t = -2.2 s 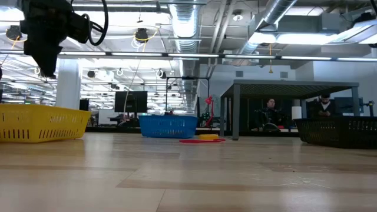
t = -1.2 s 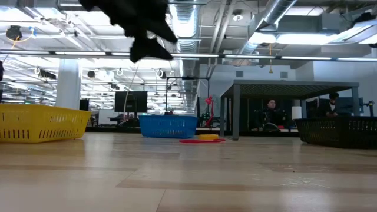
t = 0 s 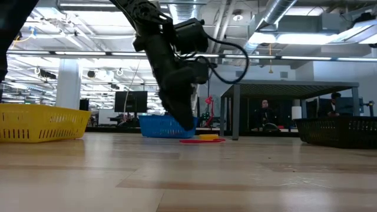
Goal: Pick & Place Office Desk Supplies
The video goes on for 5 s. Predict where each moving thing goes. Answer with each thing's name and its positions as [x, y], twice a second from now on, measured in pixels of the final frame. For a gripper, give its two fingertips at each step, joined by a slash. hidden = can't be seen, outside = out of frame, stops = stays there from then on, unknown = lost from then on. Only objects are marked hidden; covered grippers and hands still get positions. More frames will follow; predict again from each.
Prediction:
robot's left gripper: [188, 128]/[192, 126] [189, 133]/[191, 134] [185, 142]/[185, 143] [180, 144]/[180, 144] [175, 124]/[175, 124] [178, 85]/[178, 85] [188, 104]/[192, 99] [195, 131]/[203, 125] [193, 142]/[199, 142] [195, 142]/[195, 142] [189, 141]/[189, 141]

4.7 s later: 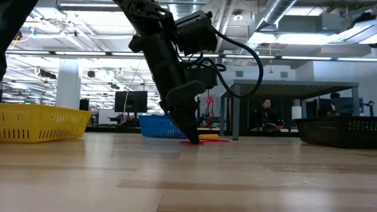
red cable: [204, 141] [201, 141] [187, 124] [172, 107] [156, 91] [134, 78] [101, 55] [69, 51] [57, 66] [50, 82] [42, 98]
robot's left gripper: [194, 143]/[194, 143] [186, 135]/[186, 135] [188, 108]/[188, 108] [182, 75]/[182, 75] [167, 52]/[167, 52] [149, 37]/[149, 37] [116, 14]/[116, 14] [78, 16]/[78, 16] [65, 24]/[65, 24] [49, 60]/[49, 60] [51, 81]/[51, 81]

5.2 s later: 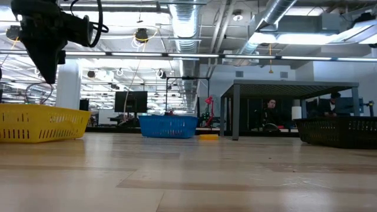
robot's left gripper: [53, 83]/[53, 83] [55, 84]/[55, 84] [50, 85]/[49, 79] [99, 64]/[100, 48] outside outside outside stops
robot's right gripper: outside outside outside outside [205, 2]/[207, 13] [196, 46]/[198, 50] [200, 89]/[201, 91] [197, 115]/[198, 116] [204, 123]/[206, 124] [207, 134]/[209, 135] [206, 138]/[208, 139]

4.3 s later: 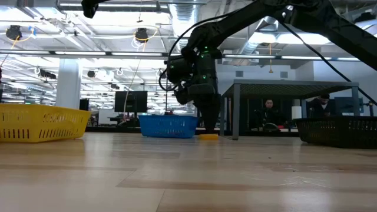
orange utility knife: [209, 137] [209, 137] [209, 137] [211, 137] [214, 135] [220, 121] [219, 86] [212, 70] [194, 65] [181, 71] [171, 78]
robot's right gripper: [208, 131]/[210, 131] [203, 135]/[206, 136] [206, 140]/[209, 140] [208, 140]/[208, 141] [208, 140]/[208, 140] [215, 126]/[215, 126] [212, 87]/[212, 87] [205, 70]/[205, 70] [181, 59]/[181, 59] [175, 62]/[175, 62] [161, 72]/[161, 72]

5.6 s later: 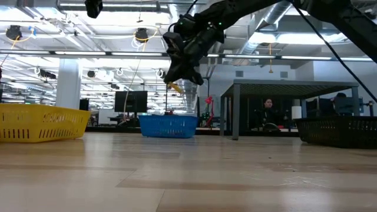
robot's right gripper: [166, 81]/[166, 81] [167, 81]/[167, 81] [168, 82]/[168, 83] [167, 81]/[172, 86] [167, 80]/[173, 87] [193, 50]/[196, 55] outside/[252, 1] outside/[316, 7] [365, 56]/[361, 61] [361, 93]/[357, 96] [367, 101]/[359, 107]

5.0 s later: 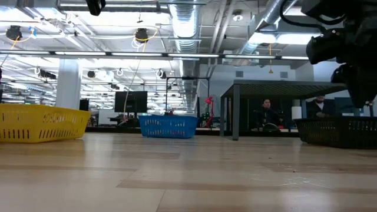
black plastic basket: [344, 131] [344, 131] [344, 131] [346, 127] [349, 123] [356, 109] [363, 85] [356, 46] [337, 41] [323, 49] [309, 56]
robot's right gripper: [367, 101]/[359, 107] [374, 122]/[363, 124] [367, 142]/[357, 141] [354, 143]/[351, 142] [368, 132]/[368, 132] outside outside outside [343, 28]/[343, 28] [315, 41]/[315, 41] [303, 54]/[303, 54]

